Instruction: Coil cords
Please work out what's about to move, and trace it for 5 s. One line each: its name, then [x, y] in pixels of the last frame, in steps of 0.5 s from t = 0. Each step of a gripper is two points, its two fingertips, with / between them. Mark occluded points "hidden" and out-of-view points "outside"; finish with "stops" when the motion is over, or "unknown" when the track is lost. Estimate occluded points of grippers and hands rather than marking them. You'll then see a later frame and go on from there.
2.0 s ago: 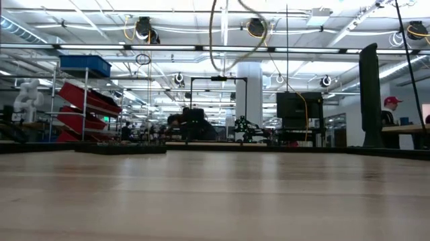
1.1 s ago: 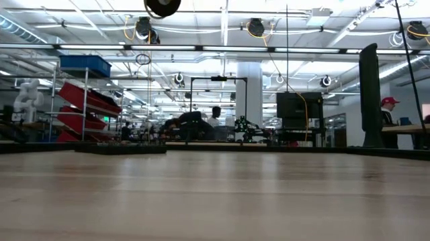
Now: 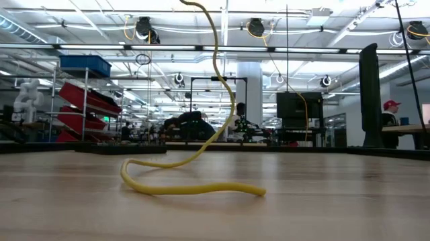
yellow cord: [198, 144] [198, 144] [200, 144] [200, 143] [201, 141] [212, 132] [243, 109] [280, 87] [282, 87] [281, 86] [279, 92]
robot's right gripper: outside [228, 17]/[225, 27] [219, 16]/[215, 29] [206, 28]/[200, 42] [205, 44]/[205, 44] [221, 69]/[221, 69] [252, 51]/[252, 51] [282, 28]/[282, 28] [282, 27]/[282, 27] [278, 24]/[278, 24] [273, 21]/[273, 21]

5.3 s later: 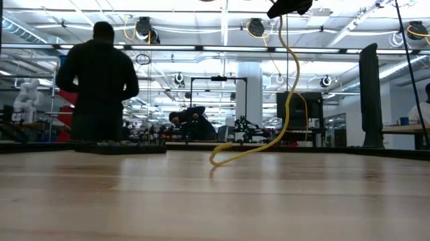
yellow cord: [277, 97] [269, 99] [265, 101] [262, 100] [257, 97] [255, 94] [257, 97] [259, 94] [261, 90] [264, 92] [268, 97]
robot's right gripper: [267, 18]/[267, 18] [257, 29]/[257, 29] [244, 60]/[244, 60] [224, 55]/[224, 55] [217, 42]/[217, 42] [214, 26]/[214, 26] [224, 14]/[224, 14] [237, 1]/[237, 1] [240, 1]/[240, 1] [246, 6]/[246, 6] [256, 23]/[256, 23]

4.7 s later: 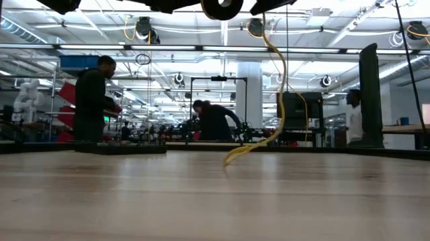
robot's right gripper: [252, 16]/[252, 16] [257, 25]/[257, 25] [252, 24]/[252, 24] [239, 8]/[239, 8] [238, 13]/[239, 15] [249, 26]/[249, 31] [258, 59]/[258, 61] [258, 82]/[256, 85] [267, 94]/[264, 96] [285, 86]/[280, 93] [272, 87]/[268, 91]

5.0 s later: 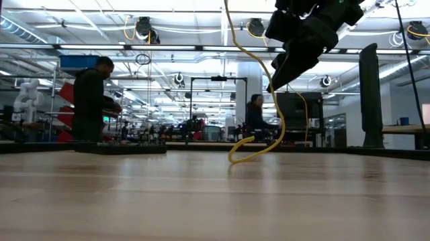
yellow cord: [261, 97] [257, 97] [254, 97] [250, 99] [236, 99] [228, 99] [209, 98] [197, 94] [206, 97] [223, 110] [247, 117]
robot's right gripper: [272, 87]/[268, 91] [269, 88]/[269, 89] [255, 75]/[255, 75] [249, 79]/[249, 79] [225, 70]/[225, 70] [219, 52]/[219, 52] [200, 52]/[200, 52] [186, 34]/[186, 34] [201, 34]/[202, 36] [221, 26]/[217, 20] [244, 40]/[231, 23]

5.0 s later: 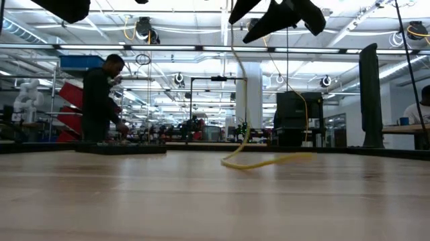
yellow cord: [247, 117] [245, 117] [245, 117] [245, 117] [245, 117] [250, 116] [254, 115] [255, 116] [257, 116] stops
robot's right gripper: [244, 40]/[231, 23] [234, 68]/[218, 50] [233, 52]/[225, 38] [240, 58]/[242, 54] [241, 80]/[246, 79] [245, 85]/[250, 85] [238, 82]/[241, 82] [240, 80]/[240, 80] [237, 76]/[241, 77] [237, 76]/[241, 77] [241, 74]/[244, 74]

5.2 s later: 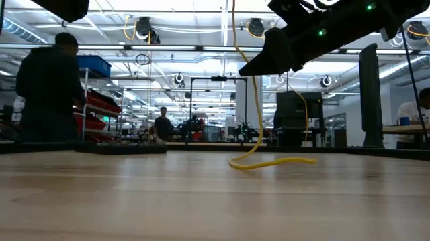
robot's right gripper: [241, 73]/[245, 73] [244, 72]/[244, 72] [242, 69]/[242, 69] [237, 66]/[237, 66] [234, 63]/[237, 63] [240, 21]/[247, 28] [242, 24]/[246, 29] [246, 32]/[250, 35] [244, 33]/[250, 37] [242, 33]/[245, 36] [235, 44]/[236, 44]

